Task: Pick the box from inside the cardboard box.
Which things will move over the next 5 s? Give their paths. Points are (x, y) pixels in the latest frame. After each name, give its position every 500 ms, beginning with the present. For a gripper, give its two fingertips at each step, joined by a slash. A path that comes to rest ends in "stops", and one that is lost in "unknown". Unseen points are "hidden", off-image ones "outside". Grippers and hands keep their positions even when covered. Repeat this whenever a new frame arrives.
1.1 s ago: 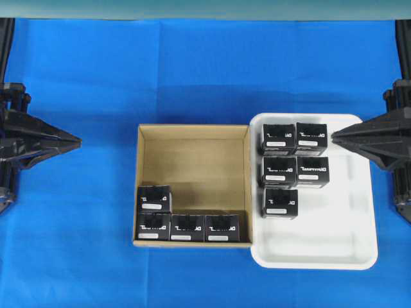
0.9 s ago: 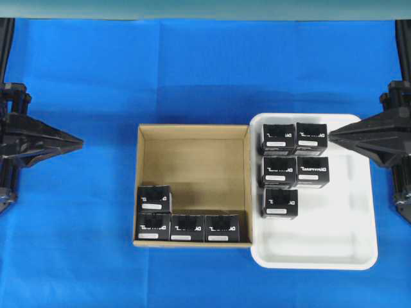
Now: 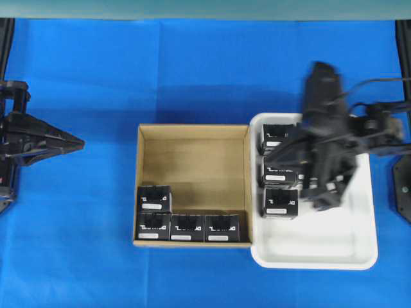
small black box with white label: (154, 199) (154, 199) (154, 199) (154, 199) (154, 199) (154, 199) (154, 199) (154, 199) (154, 199) (154, 198) (155, 190)
robot's left gripper: (70, 133)/(70, 133) (72, 136)/(72, 136) (73, 138)/(73, 138) (72, 139)/(72, 139) (63, 140)/(63, 140) stops
robot's right gripper: (272, 165)/(272, 164) (231, 176)/(231, 175) (202, 178)/(202, 177) (179, 179)/(179, 177) (165, 187)/(165, 181) (157, 217)/(152, 173) (154, 210)/(157, 170) (149, 220)/(152, 181) (147, 219)/(150, 180) (150, 213)/(153, 175) (152, 197)/(154, 161)

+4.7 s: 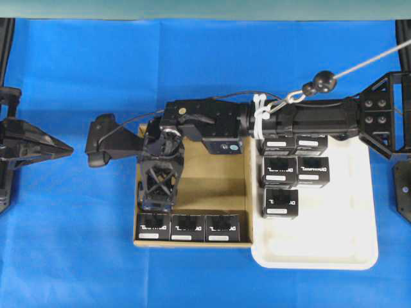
small black box with white label: (155, 194) (156, 188) (156, 183) (156, 183) (156, 183) (158, 180) (162, 164) (219, 157) (294, 180) (323, 197) (323, 201)
robot's right gripper: (151, 205)/(153, 168) (152, 193)/(155, 156) (153, 194)/(154, 157) (150, 204)/(150, 164) (154, 213)/(153, 175) (155, 199)/(154, 169) (153, 182)/(153, 156) (207, 166)/(207, 137) (290, 197)/(289, 167) (326, 217)/(323, 189) (321, 221)/(320, 195)

